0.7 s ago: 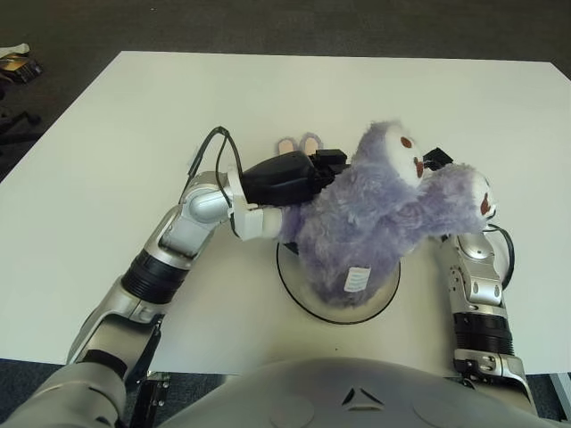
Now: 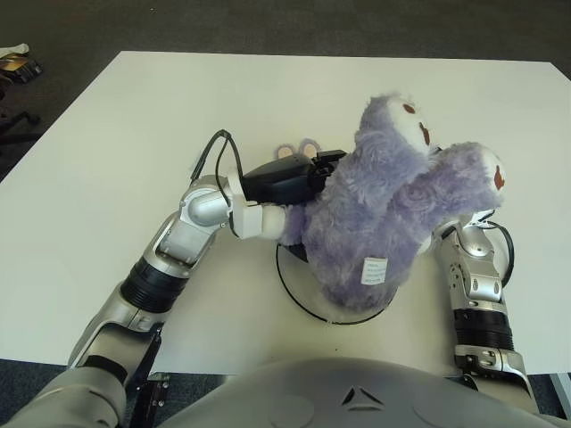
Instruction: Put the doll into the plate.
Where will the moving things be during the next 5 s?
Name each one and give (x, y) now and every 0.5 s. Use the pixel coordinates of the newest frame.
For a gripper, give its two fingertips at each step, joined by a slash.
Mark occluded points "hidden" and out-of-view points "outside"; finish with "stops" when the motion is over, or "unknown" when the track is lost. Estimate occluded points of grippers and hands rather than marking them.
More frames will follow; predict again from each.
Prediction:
purple plush rabbit doll: (377, 210) (379, 214) (381, 222) (375, 242) (370, 262) (368, 270) stops
left gripper: (312, 262)/(359, 192) (313, 267)/(361, 194) (312, 268)/(364, 194) (308, 260)/(371, 183) (303, 251)/(378, 172) (293, 229)/(363, 143) (279, 196)/(334, 103) (268, 163)/(296, 63) (260, 140)/(270, 53) (253, 131)/(258, 76) (246, 129)/(253, 104)

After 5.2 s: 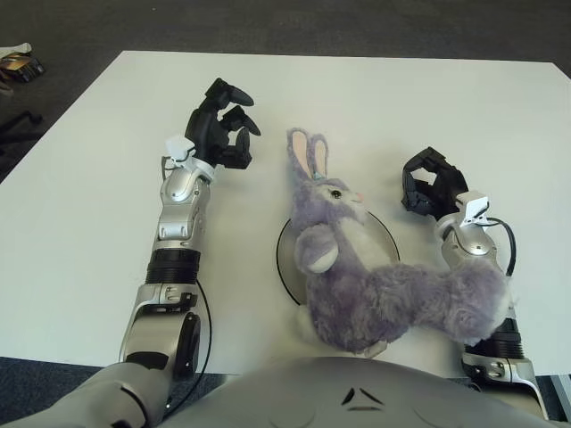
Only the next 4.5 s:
left gripper: (245, 128)/(253, 103) (247, 131)/(256, 114) (249, 140)/(260, 127) (250, 159)/(260, 147) (249, 161)/(258, 150) (248, 160)/(257, 148) (249, 152)/(257, 140) stops
right gripper: (406, 172)/(404, 168) (406, 172)/(404, 168) (406, 172)/(404, 168) (407, 174)/(406, 169) (407, 174)/(406, 170) (409, 175)/(408, 170) (418, 176)/(418, 170) (429, 178)/(430, 173) stops

